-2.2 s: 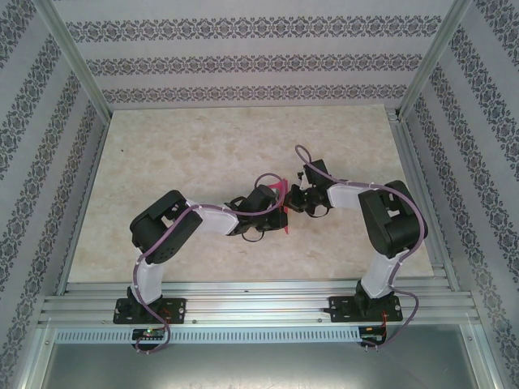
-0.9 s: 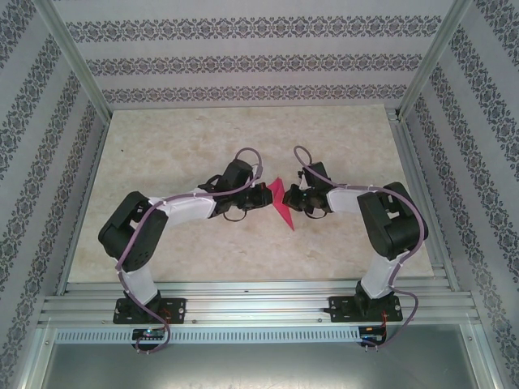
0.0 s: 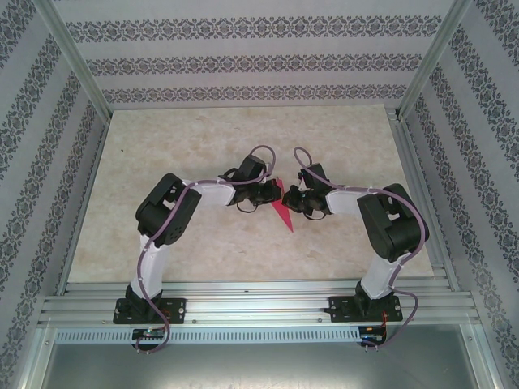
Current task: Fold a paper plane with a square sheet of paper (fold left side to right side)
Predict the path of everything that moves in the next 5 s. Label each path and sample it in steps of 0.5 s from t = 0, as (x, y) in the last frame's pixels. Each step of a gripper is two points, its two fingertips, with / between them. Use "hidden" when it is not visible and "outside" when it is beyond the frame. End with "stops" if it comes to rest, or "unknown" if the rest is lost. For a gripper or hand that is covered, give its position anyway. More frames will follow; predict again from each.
robot's left gripper: (280, 197)/(281, 197) (278, 198)/(278, 198) (278, 198)/(278, 198) (279, 196)/(281, 196) (285, 191)/(285, 191) (285, 202)/(286, 202) (286, 197)/(287, 197) (288, 190)/(289, 190) (281, 171)/(283, 171) (268, 167)/(272, 166) (228, 166)/(239, 164)
robot's right gripper: (282, 203)/(283, 204) (281, 196)/(283, 197) (283, 217)/(284, 218) (283, 220)/(284, 220) (284, 219)/(285, 220) (283, 220)/(285, 220) (284, 220)/(285, 220) (285, 217)/(286, 218) (285, 217)/(286, 218) (289, 221)/(292, 221) (280, 204)/(288, 203)

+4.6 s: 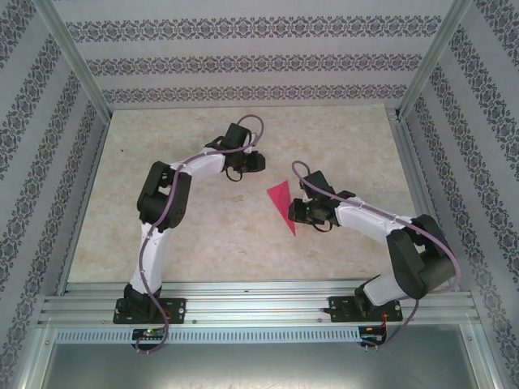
red paper plane: (283, 204) (283, 204) (283, 204) (288, 206) (294, 206) (301, 210) (303, 211) (299, 202) (287, 170) (284, 164) (285, 164)
robot's left gripper: (258, 167)/(263, 166) (219, 173)/(232, 171) (191, 193)/(208, 189) (190, 195)/(208, 191) (190, 197)/(208, 192) (186, 192)/(206, 187) (179, 190)/(203, 184) (176, 192)/(201, 186) (166, 195)/(195, 189) (166, 197)/(196, 192) (168, 198)/(197, 193)
robot's right gripper: (291, 216)/(296, 217) (272, 207)/(280, 205) (275, 216)/(283, 212) (285, 215)/(294, 212) (296, 212)/(296, 212) (304, 219)/(304, 219) (304, 220)/(306, 220) (302, 217)/(302, 217) (287, 177)/(287, 177) stops

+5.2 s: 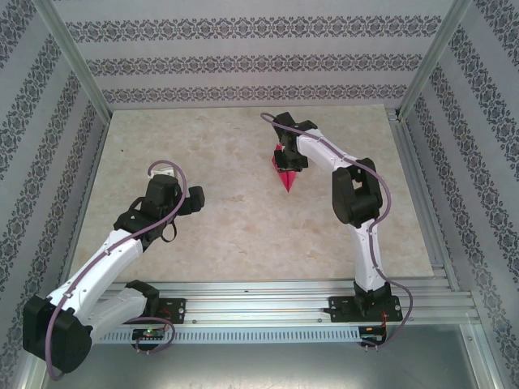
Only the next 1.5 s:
robot's left gripper: (168, 198)/(197, 193) (151, 195)/(182, 187) (134, 196)/(164, 188) (152, 185)/(181, 186)
robot's right gripper: (283, 171)/(290, 171) (312, 172)/(327, 172) (352, 182)/(379, 190) (340, 168)/(368, 170)

